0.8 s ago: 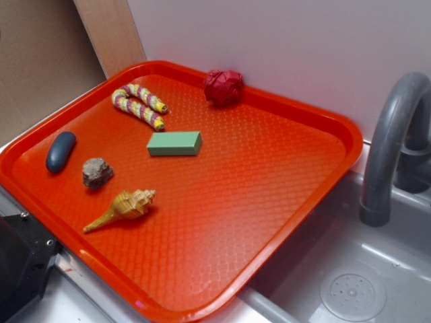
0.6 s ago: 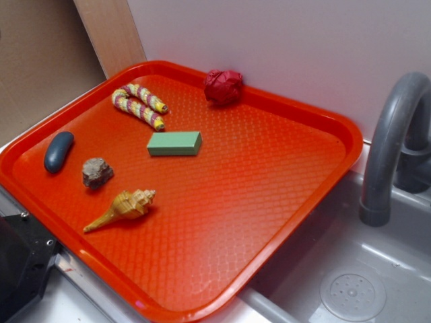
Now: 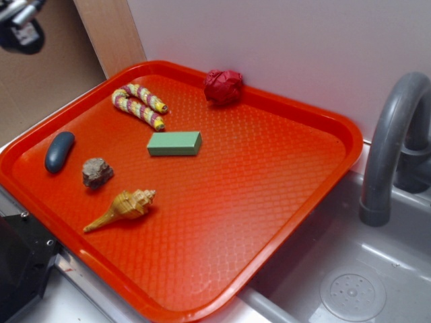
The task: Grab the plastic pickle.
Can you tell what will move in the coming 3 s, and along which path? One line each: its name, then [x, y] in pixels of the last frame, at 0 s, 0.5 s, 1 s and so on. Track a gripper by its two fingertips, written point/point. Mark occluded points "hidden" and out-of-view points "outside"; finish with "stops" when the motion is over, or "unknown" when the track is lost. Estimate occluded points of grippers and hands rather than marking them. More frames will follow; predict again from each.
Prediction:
dark green plastic pickle: [59, 151] [59, 151] [60, 151] [60, 151] [62, 152] [65, 147] [74, 117]
robot's right gripper: outside/[31, 45] [2, 55]/[48, 53] [11, 94]/[55, 94] [24, 128]/[66, 131] [36, 151]/[75, 155] [57, 149]/[80, 153] [70, 124]/[91, 135]

